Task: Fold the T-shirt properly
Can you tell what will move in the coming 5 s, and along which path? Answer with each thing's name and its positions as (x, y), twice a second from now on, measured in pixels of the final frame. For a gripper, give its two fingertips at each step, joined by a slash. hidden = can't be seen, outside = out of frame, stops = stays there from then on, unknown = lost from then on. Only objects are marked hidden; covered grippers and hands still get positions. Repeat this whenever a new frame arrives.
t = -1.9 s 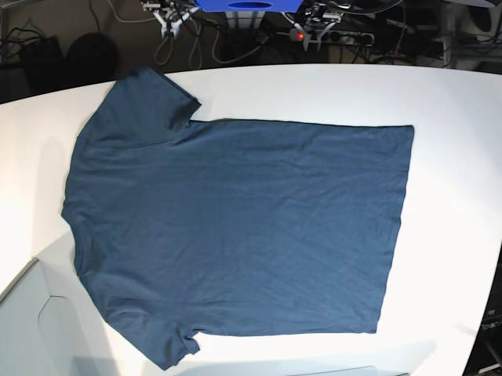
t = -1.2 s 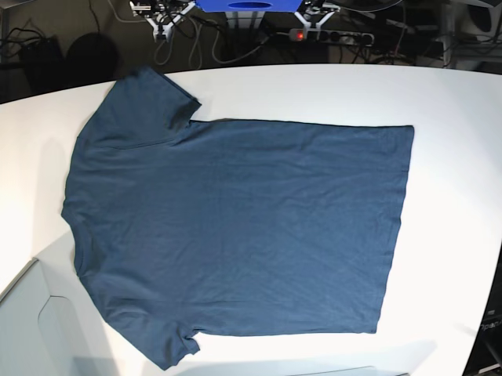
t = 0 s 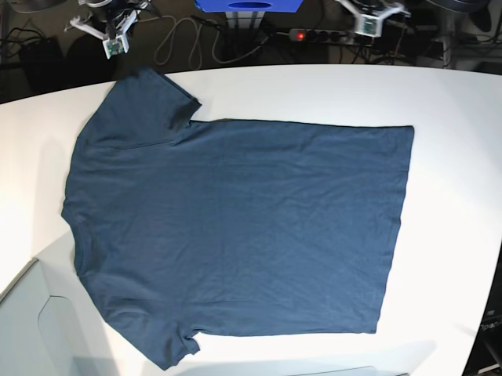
dark blue T-shirt: (227, 222) (227, 222) (227, 222) (227, 222) (227, 222) (227, 222) (227, 221) (227, 220) (228, 218) (233, 211) (238, 218)
robot's left gripper: (356, 37)/(356, 37) (422, 102)/(397, 102) (432, 128)/(410, 133) (428, 126)/(408, 132) (409, 132)/(403, 133) (407, 128)/(406, 128) (408, 125)/(407, 125) (408, 125)/(406, 125) (407, 118)/(406, 118) (409, 97)/(407, 98) (422, 121)/(420, 122)
robot's right gripper: (118, 43)/(115, 44) (143, 60)/(114, 68) (146, 64)/(116, 73) (145, 69)/(116, 77) (144, 68)/(115, 77) (137, 93)/(106, 100) (127, 96)/(99, 101) (125, 97)/(115, 99) (109, 106)/(108, 107) (107, 121)/(106, 121) (104, 151)/(103, 151)

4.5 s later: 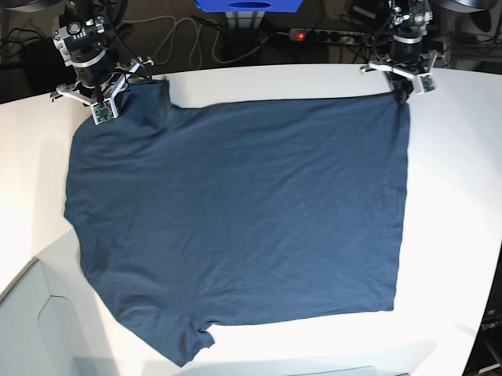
dark blue T-shirt: (233, 211) (238, 218) (238, 235) (239, 244) (240, 248) stops
robot's left gripper: (409, 97)/(407, 98) (422, 121)/(420, 122) (424, 161)/(422, 161) (430, 192)/(429, 192) (425, 195)/(424, 195) (427, 204)/(426, 204) (426, 209)/(425, 210) (436, 210)/(418, 220) (429, 168)/(413, 178) (426, 170)/(415, 177) (421, 173)/(420, 173)
robot's right gripper: (107, 121)/(106, 121) (104, 151)/(103, 151) (102, 196)/(101, 197) (101, 229)/(100, 229) (110, 256)/(109, 257) (112, 257)/(111, 257) (112, 262)/(111, 263) (126, 261)/(94, 266) (114, 226)/(81, 231) (79, 212)/(46, 213) (89, 207)/(59, 209)

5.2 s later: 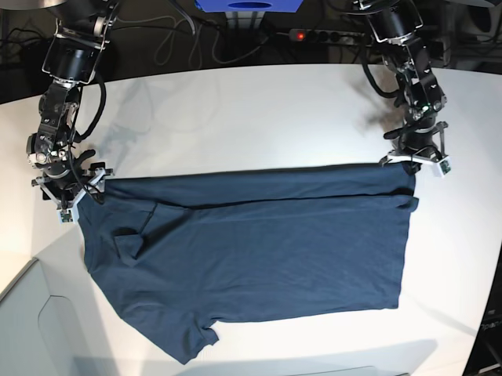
dark blue T-shirt: (241, 251) (240, 255) (239, 259) (240, 258) (242, 250) (244, 237) (241, 204) (239, 183) (239, 175) (237, 170) (236, 168)
robot's left gripper: (421, 171)/(420, 171) (422, 171)/(421, 172) (437, 198)/(436, 198) (438, 200)/(437, 200) (437, 195)/(436, 196) (445, 170)/(445, 171) (433, 120)/(433, 121) (433, 101)/(432, 101) (431, 87)/(430, 87) (430, 83)/(429, 83) (432, 80)/(423, 85)
robot's right gripper: (91, 203)/(65, 204) (74, 201)/(73, 201) (61, 243)/(59, 243) (62, 251)/(60, 252) (69, 251)/(68, 251) (73, 207)/(72, 207) (79, 159)/(78, 159) (78, 129)/(76, 130) (78, 122)/(77, 123) (74, 112)/(61, 115) (78, 110)/(48, 117)

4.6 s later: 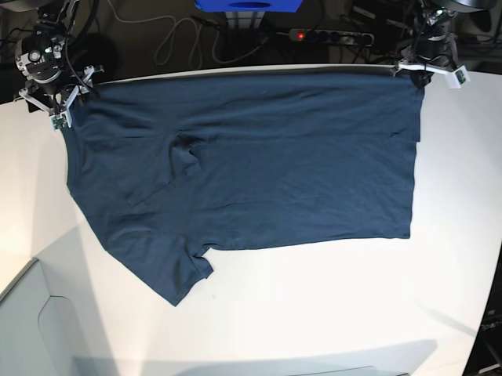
robot's left gripper: (430, 83)/(429, 83) (433, 78)/(423, 84) (451, 79)/(441, 86) (457, 79)/(448, 86) (478, 106)/(463, 119) (460, 201)/(442, 212) (427, 233)/(408, 241) (425, 236)/(412, 241) (417, 238)/(416, 238) (418, 232)/(416, 233) (418, 232)/(417, 233)
robot's right gripper: (74, 110)/(51, 116) (77, 116)/(46, 124) (69, 125)/(38, 131) (58, 129)/(29, 133) (57, 153)/(25, 157) (69, 154)/(37, 160) (68, 153)/(36, 158) (67, 167)/(34, 172) (88, 236)/(56, 241) (117, 277)/(91, 274) (131, 259)/(105, 262)

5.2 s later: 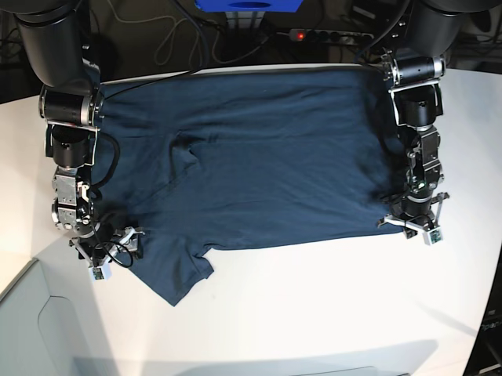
dark blue T-shirt: (236, 168) (236, 168) (236, 167) (236, 164) (236, 161) (236, 159) (236, 158) (236, 158) (236, 157) (237, 150) (237, 144)
robot's left gripper: (418, 232)/(417, 232) (418, 230)/(417, 230) (421, 230)/(420, 231) (422, 228)/(421, 228) (437, 224)/(436, 224) (433, 221)/(432, 222) (431, 220)/(429, 220) (431, 219)/(429, 220) (428, 219)/(427, 219) (428, 217)/(427, 217) (429, 210)/(428, 210)
robot's right gripper: (131, 259)/(105, 262) (118, 259)/(117, 259) (112, 269)/(111, 269) (91, 248)/(90, 248) (85, 241)/(84, 241) (86, 244)/(85, 244) (132, 265)/(109, 272) (139, 260)/(117, 265) (126, 263)/(126, 263) (97, 250)/(96, 250) (92, 213)/(92, 213)

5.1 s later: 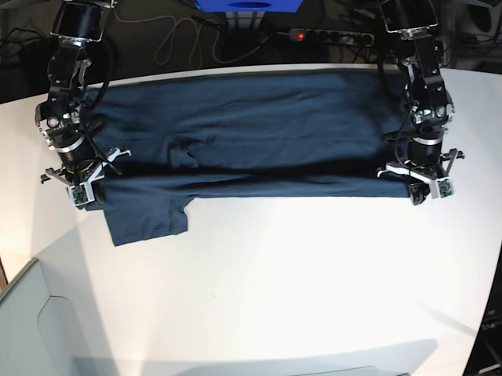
dark blue T-shirt: (237, 143) (235, 141) (235, 140) (235, 140) (235, 146) (236, 157) (237, 162) (238, 158) (241, 150) (241, 146) (241, 144)
robot's left gripper: (428, 205)/(427, 205) (422, 196)/(421, 196) (422, 195)/(421, 196) (422, 195)/(420, 196) (422, 196)/(421, 197) (426, 213)/(424, 213) (429, 230)/(427, 230) (433, 232)/(432, 232) (442, 220)/(440, 221) (440, 214)/(438, 214) (433, 220)/(431, 220)
robot's right gripper: (93, 209)/(92, 209) (103, 189)/(82, 194) (104, 245)/(76, 249) (115, 221)/(90, 224) (121, 220)/(116, 221) (111, 266)/(111, 266) (119, 280)/(118, 280) (149, 260)/(148, 261) (121, 235)/(120, 235) (101, 226)/(100, 226) (84, 217)/(83, 217)

